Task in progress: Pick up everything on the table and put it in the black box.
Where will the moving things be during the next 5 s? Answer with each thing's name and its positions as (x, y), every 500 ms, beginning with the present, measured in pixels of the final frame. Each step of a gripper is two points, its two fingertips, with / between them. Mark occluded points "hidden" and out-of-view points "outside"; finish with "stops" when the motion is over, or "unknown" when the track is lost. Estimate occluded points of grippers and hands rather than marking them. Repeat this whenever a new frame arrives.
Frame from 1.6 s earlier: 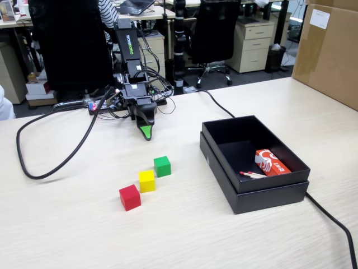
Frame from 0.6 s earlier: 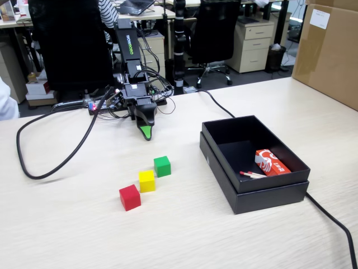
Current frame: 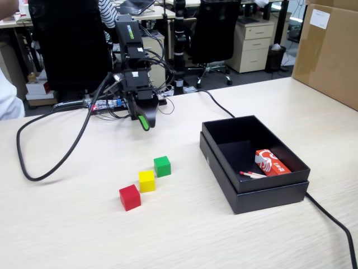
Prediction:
green cube: (162, 166) (162, 167) (162, 167) (166, 161) (186, 130) (224, 119) (226, 145) (226, 150) stops
black robot gripper: (147, 130)/(153, 127) (152, 142)/(158, 143) (158, 154)/(162, 159) (166, 159)/(170, 166) (184, 133)/(190, 137) (221, 125)/(234, 125) (223, 150)/(237, 147) (215, 133)/(232, 127) (194, 116)/(212, 109) (156, 151)/(162, 152) (147, 173)/(149, 180)

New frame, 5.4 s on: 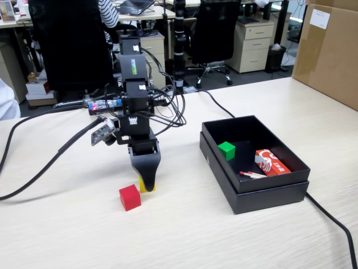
yellow cube: (147, 182) (161, 156) (182, 133) (230, 125) (227, 134) (225, 139) stops
black robot gripper: (147, 180)/(149, 191) (160, 156)/(167, 164) (180, 136)/(191, 141) (228, 129)/(242, 131) (223, 137)/(238, 139) (217, 135)/(235, 133) (200, 106)/(217, 98) (148, 118)/(155, 112) (133, 124)/(136, 121) (126, 150)/(125, 154) (127, 186)/(126, 196)

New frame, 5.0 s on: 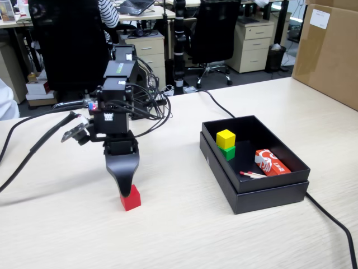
red cube: (130, 197) (130, 194) (167, 174) (203, 153) (240, 132) (242, 142) (243, 149) stops
black robot gripper: (127, 186)/(126, 196) (130, 193)/(130, 205) (166, 174)/(170, 182) (201, 154)/(211, 159) (237, 135)/(252, 136) (234, 126)/(254, 124) (222, 118)/(244, 113) (172, 111)/(184, 101) (148, 111)/(154, 98) (145, 123)/(149, 111) (147, 136)/(150, 122)

